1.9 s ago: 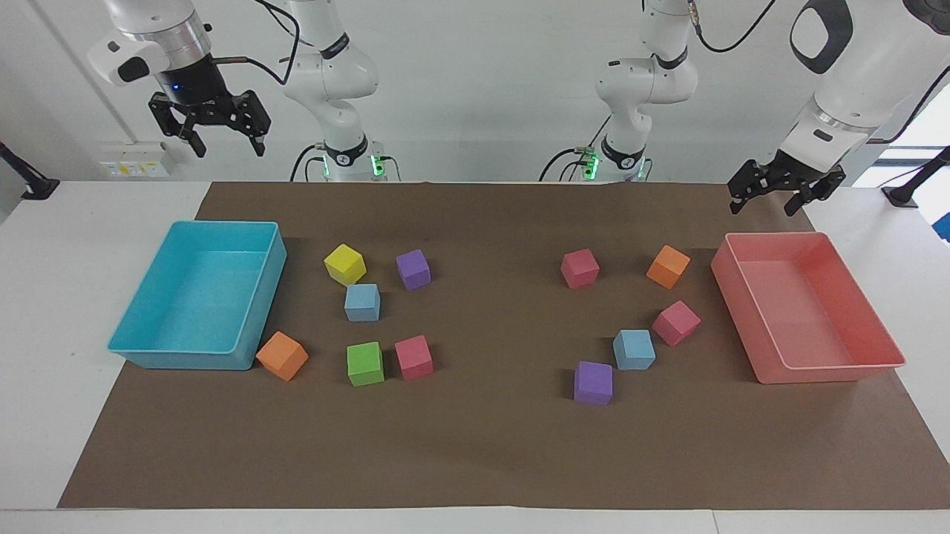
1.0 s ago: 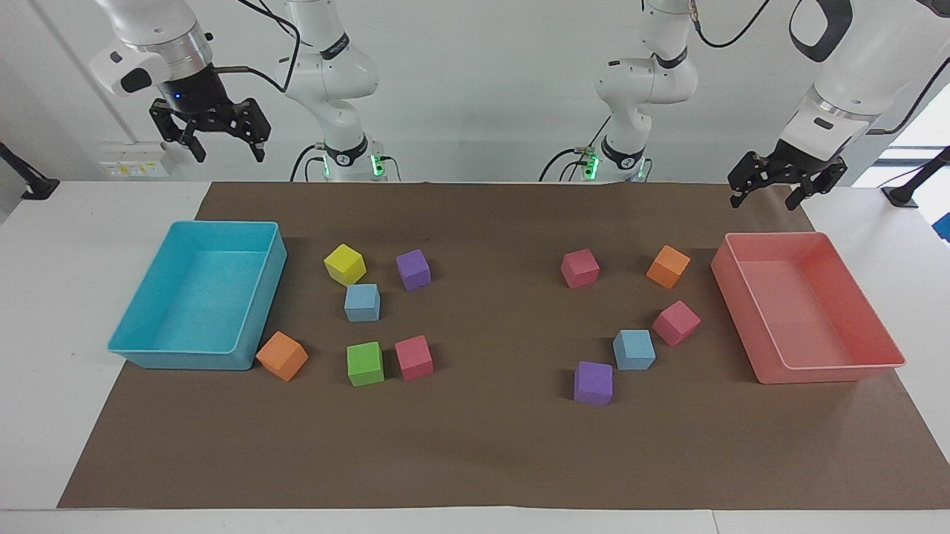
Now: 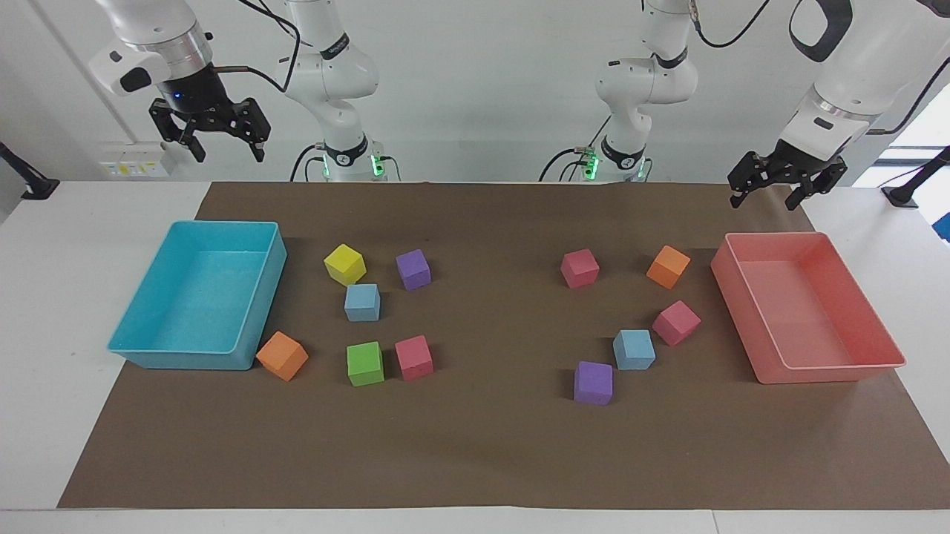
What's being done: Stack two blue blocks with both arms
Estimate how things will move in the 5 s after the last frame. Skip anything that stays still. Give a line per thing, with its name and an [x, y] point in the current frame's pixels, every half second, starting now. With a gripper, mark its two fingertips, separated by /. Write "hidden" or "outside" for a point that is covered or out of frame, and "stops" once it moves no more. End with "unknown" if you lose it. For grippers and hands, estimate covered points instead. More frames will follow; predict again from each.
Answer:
robot's right gripper: [203, 158]/[258, 158] [203, 158]/[258, 158] [203, 158]/[258, 158] [202, 158]/[257, 158] [202, 167]/[257, 167] [226, 199]/[281, 198] [279, 267]/[330, 266] [310, 297]/[356, 296] [325, 302]/[367, 300] [339, 304]/[379, 301] [340, 303]/[380, 301]

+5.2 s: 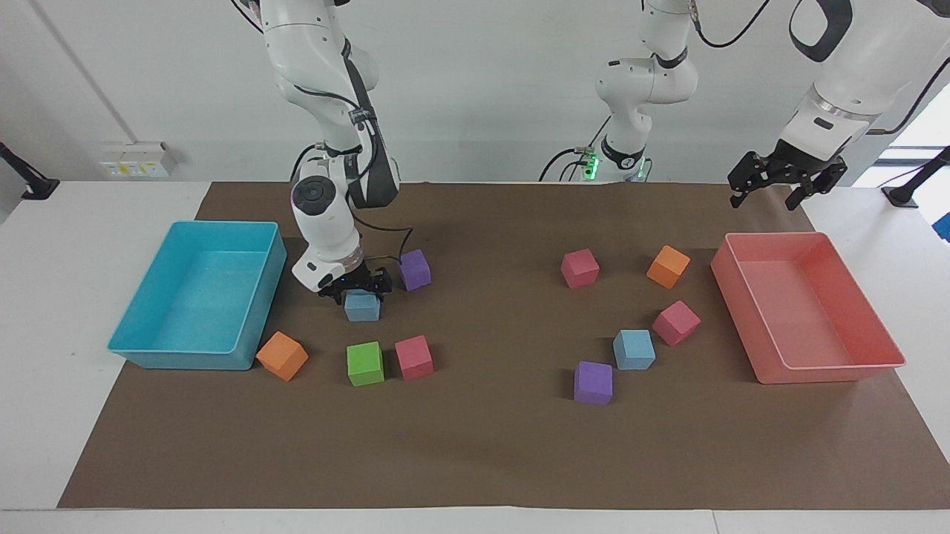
blue block: [362, 303] [362, 303] [359, 303] [358, 302] [375, 289] [421, 290] [459, 300] [484, 307] [494, 311] stops
robot's left gripper: [738, 204]/[790, 205] [738, 204]/[790, 205] [738, 204]/[790, 205] [738, 204]/[790, 205] [738, 204]/[790, 205] [738, 204]/[790, 205] [738, 204]/[790, 205] [739, 204]/[790, 206] [739, 205]/[790, 206] [734, 227]/[786, 229] [730, 253]/[782, 256]
robot's right gripper: [341, 302]/[380, 300] [341, 302]/[380, 300] [349, 304]/[374, 302] [346, 301]/[372, 300] [366, 287]/[393, 286] [410, 287]/[437, 288] [452, 300]/[478, 303] [472, 306]/[498, 307] stops

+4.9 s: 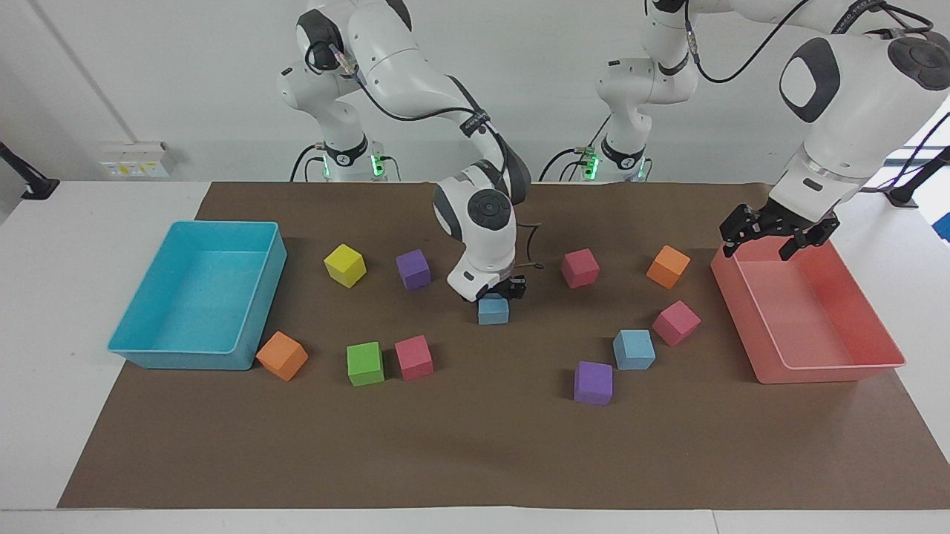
robot's left gripper: [731, 253]/[783, 255] [717, 254]/[768, 254] [716, 251]/[767, 251] [716, 237]/[767, 237] [689, 283]/[739, 283] [636, 333]/[681, 333] [626, 346]/[669, 345] [613, 355]/[654, 355] [610, 355]/[650, 354] [617, 354]/[647, 351] [623, 348]/[648, 345]
robot's right gripper: [480, 306]/[504, 305] [475, 305]/[507, 304] [475, 297]/[516, 294] [430, 290]/[475, 289] [405, 293]/[449, 287] [408, 300]/[444, 289] [436, 304]/[450, 298] [449, 306]/[450, 305] stops

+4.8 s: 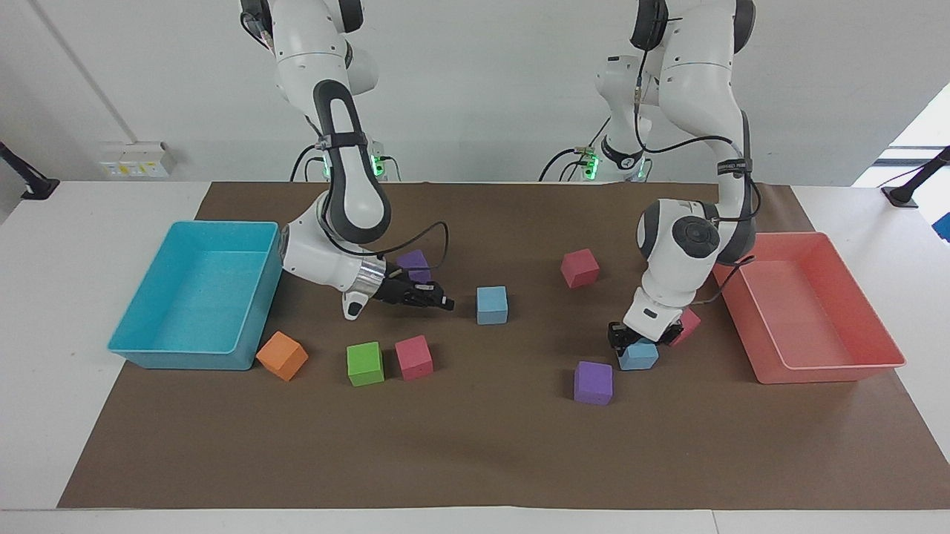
blue block: [638, 350] [619, 322] [551, 304] [516, 298] [496, 293] stops
robot's left gripper: [621, 353]/[646, 351] [601, 324]/[627, 322] [533, 307]/[560, 307] [482, 298]/[507, 296] [483, 299]/[508, 297] [479, 296]/[504, 294] [480, 295]/[505, 293] [480, 295]/[505, 293] [473, 293]/[513, 289] [472, 294]/[513, 291] [503, 271]/[547, 269]

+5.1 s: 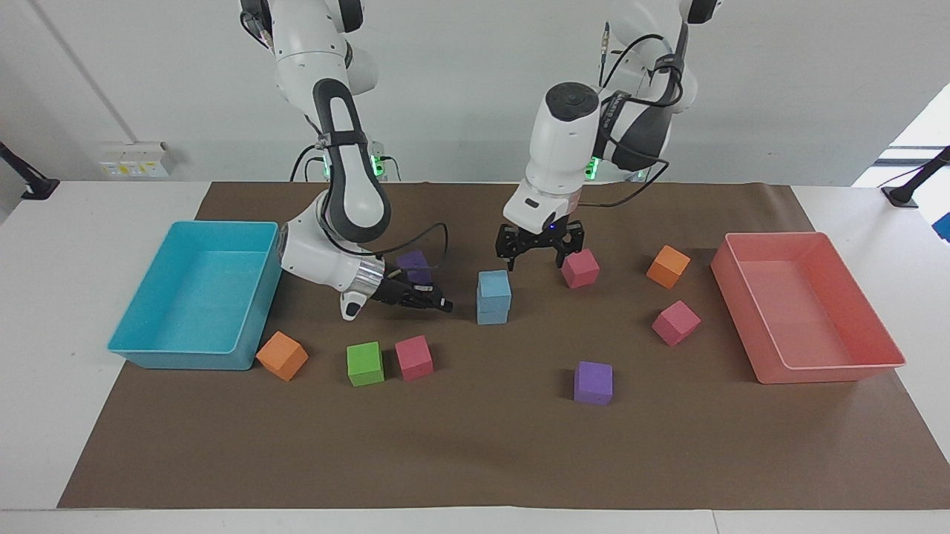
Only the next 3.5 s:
robot's left gripper: [513, 268]/[557, 265] [605, 247]/[652, 245] [691, 224]/[740, 226] [739, 206]/[790, 209] [736, 197]/[787, 201] [731, 199]/[783, 204] stops
robot's right gripper: [449, 309]/[450, 309] [410, 311]/[429, 307] [346, 310]/[391, 303] [290, 279]/[339, 274] [244, 223]/[297, 222] [226, 177]/[281, 177] [215, 170]/[272, 170] [208, 163]/[265, 162]

